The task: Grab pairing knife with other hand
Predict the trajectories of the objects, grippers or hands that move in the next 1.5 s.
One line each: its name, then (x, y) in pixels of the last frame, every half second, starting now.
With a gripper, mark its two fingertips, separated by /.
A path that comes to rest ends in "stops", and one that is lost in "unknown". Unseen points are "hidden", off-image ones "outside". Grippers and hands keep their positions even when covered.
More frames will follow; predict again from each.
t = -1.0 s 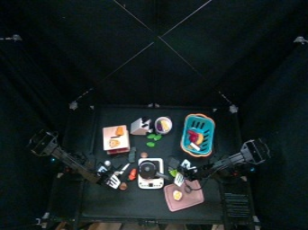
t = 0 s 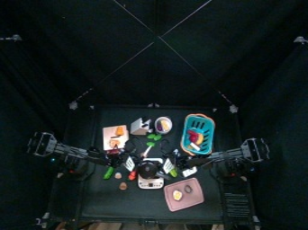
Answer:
small white paring knife: (146, 152) (150, 141) (153, 136) (154, 135)
robot's left gripper: (140, 158)/(143, 162) (144, 150)/(147, 153) (147, 145)/(150, 148) (148, 143)/(151, 146)
robot's right gripper: (154, 165)/(160, 157) (151, 149)/(158, 143) (148, 144)/(155, 139) (148, 142)/(154, 138)

